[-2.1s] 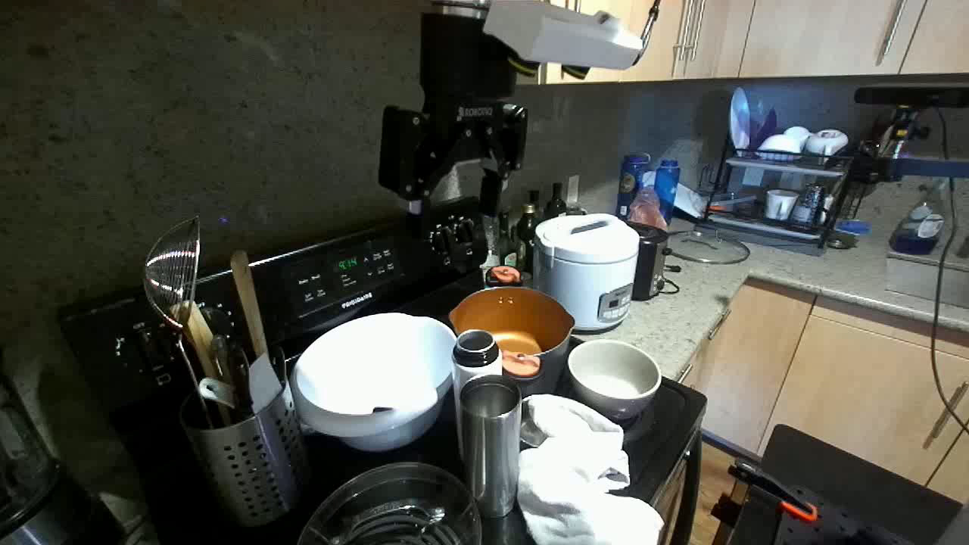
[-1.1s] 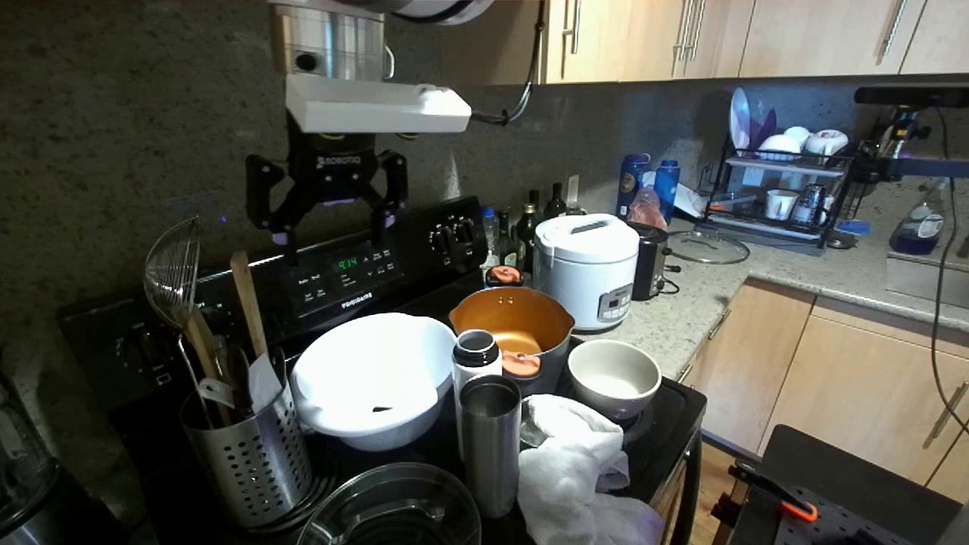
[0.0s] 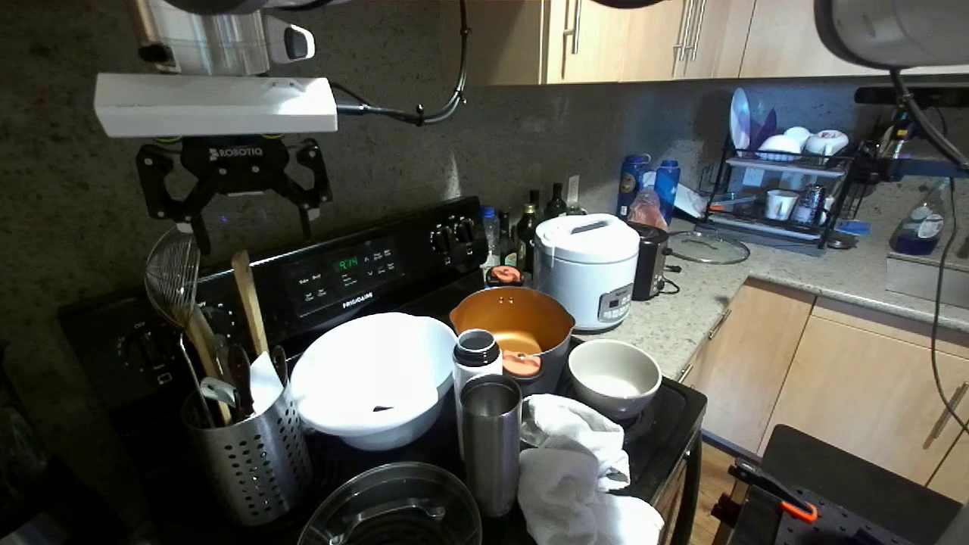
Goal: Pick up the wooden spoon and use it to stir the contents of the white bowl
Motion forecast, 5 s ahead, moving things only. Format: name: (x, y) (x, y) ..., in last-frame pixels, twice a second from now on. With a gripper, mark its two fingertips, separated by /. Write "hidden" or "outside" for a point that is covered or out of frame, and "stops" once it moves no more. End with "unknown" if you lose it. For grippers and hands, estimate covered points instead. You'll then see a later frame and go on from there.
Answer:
wooden spoon: (262, 353) (262, 353) (262, 353) (257, 354) (253, 351) (241, 339) (230, 326) (217, 303) (206, 273) (255, 244) (313, 214)
gripper: (303, 236)/(210, 248) (287, 270)/(213, 282) (260, 282)/(239, 286) (240, 286)/(229, 288) (237, 280)/(225, 282) (219, 263)/(207, 265) (208, 253)/(195, 255) (190, 221)/(176, 223) (180, 192)/(165, 194) (205, 158)/(190, 159) (297, 129)/(284, 129)

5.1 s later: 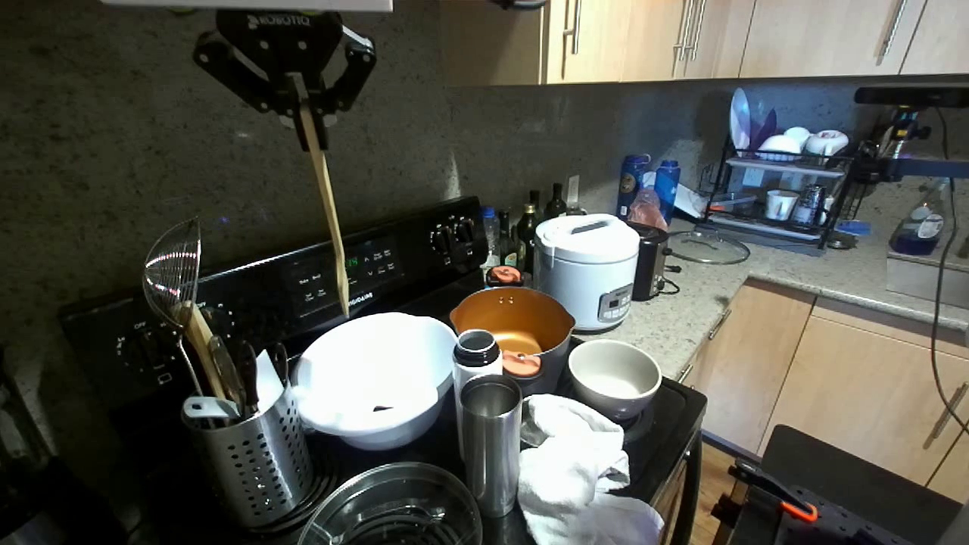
wooden spoon: (329, 206) (362, 273) (358, 319) (367, 329) (394, 324) (397, 325) (384, 330) (372, 335) (397, 311) (352, 317) (325, 343)
gripper: (319, 143)/(307, 143) (360, 216)/(351, 217) (359, 275)/(351, 276) (356, 297)/(348, 298) (388, 280)/(380, 282) (378, 281)/(371, 283) (330, 291)/(322, 292) (335, 295)/(327, 296) (380, 267)/(372, 269) (343, 274)/(335, 275) (313, 304)/(304, 304)

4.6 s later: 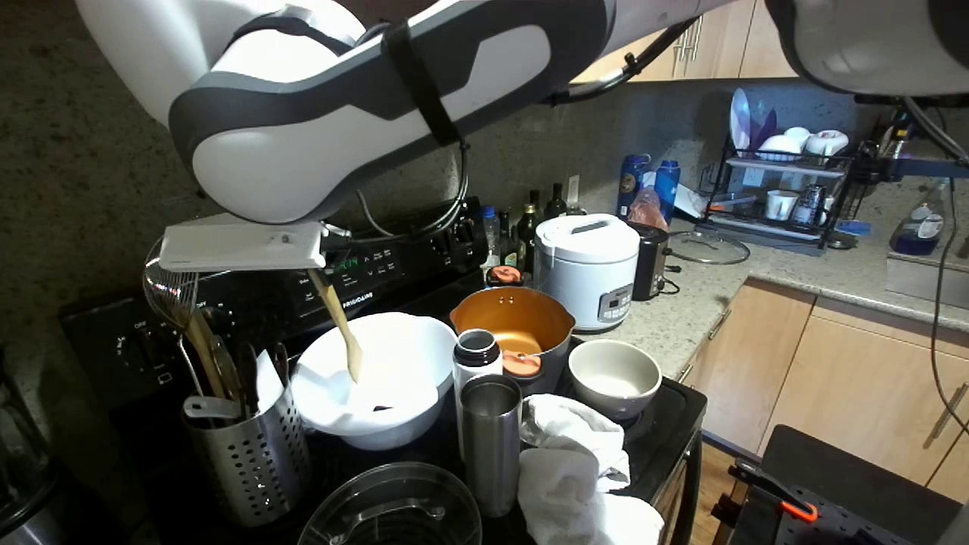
wooden spoon: (341, 319) (327, 346) (386, 341) (379, 345) (372, 349) (374, 349) (382, 346) (382, 339) (355, 313) (328, 288) (320, 278)
gripper: (327, 280)/(319, 281) (319, 309)/(311, 309) (367, 299)/(359, 301) (369, 288)/(361, 291) (352, 302)/(344, 303) (359, 312)/(352, 314) (370, 301)/(363, 304) (359, 301)/(351, 303) (342, 300)/(334, 302) (311, 238)/(302, 239) (297, 204)/(287, 203)

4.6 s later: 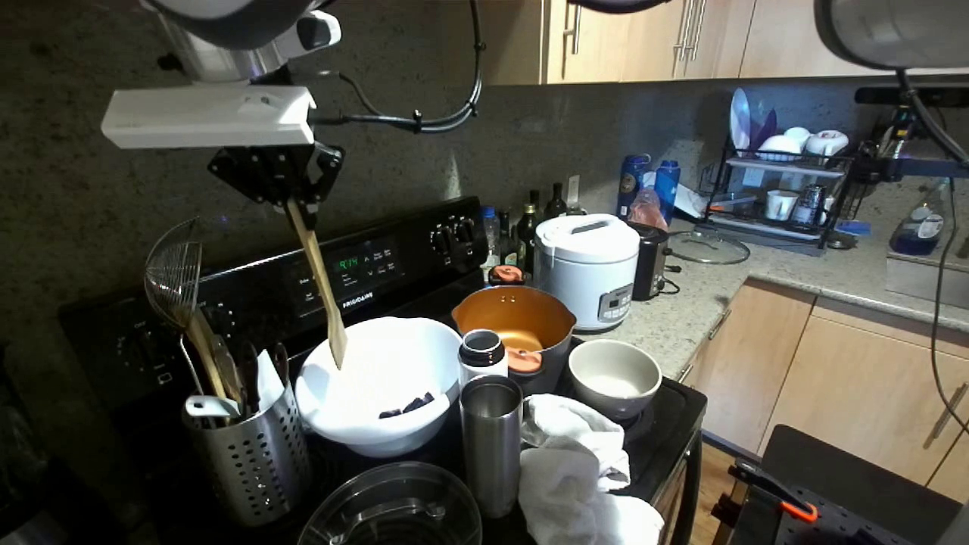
wooden spoon: (322, 283) (319, 277) (316, 271) (316, 258) (318, 237) (288, 257) (258, 277) (267, 300) (256, 334) (250, 347) (246, 352)
gripper: (310, 225)/(300, 225) (293, 204)/(283, 202) (305, 204)/(295, 201) (337, 188)/(327, 185) (340, 160)/(329, 156) (294, 175)/(283, 170) (278, 198)/(266, 194) (284, 221)/(272, 219) (265, 268)/(253, 267) (256, 281)/(245, 280) (247, 286)/(235, 285)

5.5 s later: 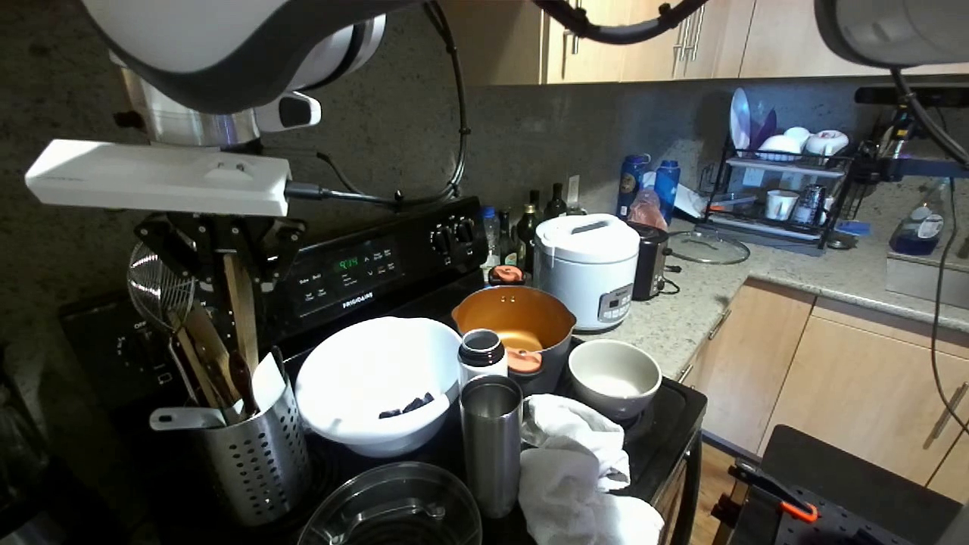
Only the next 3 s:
gripper: (260, 305)/(228, 305) (291, 307)/(211, 309) (286, 273)/(198, 270) (291, 231)/(202, 226) (328, 234)/(238, 236) (420, 236)/(322, 254) (500, 205)/(394, 225)

